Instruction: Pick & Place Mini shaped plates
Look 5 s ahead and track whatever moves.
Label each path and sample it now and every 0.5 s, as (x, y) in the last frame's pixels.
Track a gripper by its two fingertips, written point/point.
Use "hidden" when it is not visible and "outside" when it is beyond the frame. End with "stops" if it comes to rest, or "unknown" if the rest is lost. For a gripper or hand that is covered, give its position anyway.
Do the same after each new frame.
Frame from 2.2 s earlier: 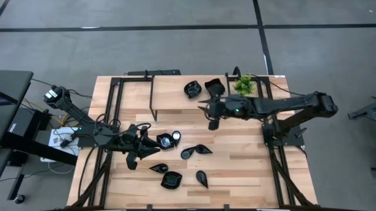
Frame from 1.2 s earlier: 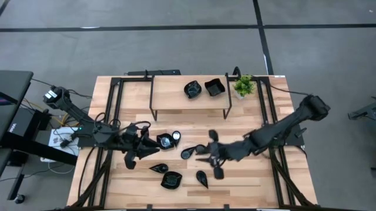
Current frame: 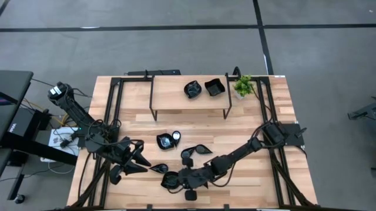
robot's right gripper: (176, 183)/(176, 180) (175, 176)/(175, 173) (177, 176)/(176, 172) (177, 175)/(177, 172) (177, 175)/(177, 171) (175, 176)/(175, 172) (178, 179)/(177, 175) stops

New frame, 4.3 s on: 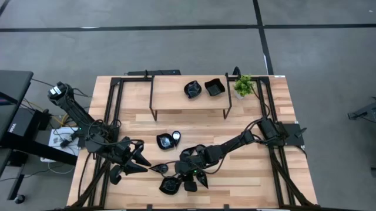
black teardrop-shaped dish: (187, 153) (187, 153) (187, 153) hidden (179, 139) (173, 118) (172, 113) stops

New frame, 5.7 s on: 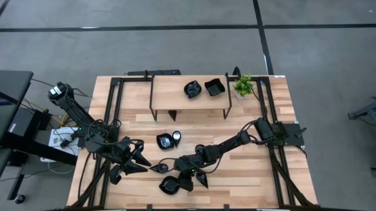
black leaf-shaped bowl: (170, 185) (170, 186) (171, 187) (171, 187) (173, 189) (174, 189) (175, 189) (179, 164) (185, 112) (196, 81) (195, 84)
robot's left gripper: (151, 166)/(148, 171) (151, 166)/(148, 171) (151, 166)/(148, 171) (151, 166)/(148, 171) (151, 166)/(148, 171) (151, 166)/(148, 171) (151, 166)/(148, 171) (151, 166)/(148, 171) (155, 158)/(153, 163) (160, 147)/(158, 151) (162, 137)/(161, 141)
robot's right gripper: (178, 183)/(178, 181) (178, 184)/(179, 182) (179, 185)/(179, 183) (179, 185)/(179, 183) (179, 185)/(179, 184) (180, 186)/(180, 186) (179, 182)/(179, 182) (183, 155)/(183, 155) (190, 105)/(190, 105) (201, 74)/(201, 73) (201, 72)/(201, 72)

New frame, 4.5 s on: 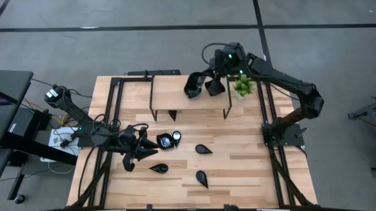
black leaf-shaped bowl: (196, 81) (195, 84) (194, 87) stops
robot's left gripper: (160, 147)/(158, 151) (162, 137)/(161, 141) (162, 136)/(161, 140) (162, 136)/(161, 140) (162, 136)/(161, 140) (162, 136)/(161, 140) (162, 136)/(161, 140) (162, 136)/(161, 140) (162, 136)/(161, 140) (162, 137)/(161, 141) (160, 147)/(159, 152)
robot's right gripper: (201, 74)/(201, 73) (201, 72)/(201, 72) (199, 80)/(199, 80) (197, 80)/(196, 80) (196, 79)/(196, 79) (196, 80)/(196, 80) (197, 81)/(197, 81) (197, 82)/(197, 80) (194, 79)/(194, 77) (196, 86)/(195, 83) (197, 121)/(196, 119)

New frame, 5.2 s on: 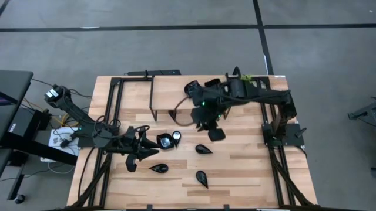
robot's left gripper: (161, 146)/(160, 151) (171, 147)/(170, 151) (168, 140)/(168, 143) (163, 140)/(163, 145) (161, 144)/(161, 148) (160, 146)/(160, 150) (161, 145)/(160, 149) (161, 145)/(160, 149) (161, 145)/(160, 149) (161, 147)/(160, 149) (161, 148)/(161, 149)
robot's right gripper: (198, 132)/(197, 129) (208, 149)/(207, 146) (216, 145)/(216, 142) (216, 144)/(216, 142) (210, 151)/(210, 149) (210, 152)/(210, 149) stops

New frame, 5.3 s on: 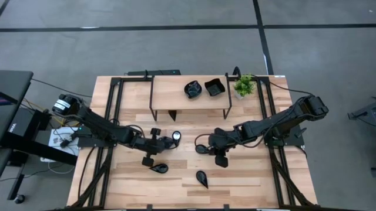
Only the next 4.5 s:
black leaf-shaped bowl: (164, 142) (166, 144) (172, 144) (171, 150) (177, 157) (176, 162) stops
robot's left gripper: (163, 150)/(163, 150) (164, 151)/(164, 151) (170, 151)/(170, 151) (168, 158)/(168, 158) (174, 164)/(174, 164) (172, 170)/(172, 170) stops
robot's right gripper: (209, 155)/(209, 152) (202, 154)/(202, 152) (196, 154)/(196, 151) (193, 142)/(193, 140) (189, 143)/(190, 141) (180, 149)/(181, 147) (179, 154)/(180, 150) (179, 156)/(180, 151) (180, 160)/(181, 156) (180, 160)/(181, 156)

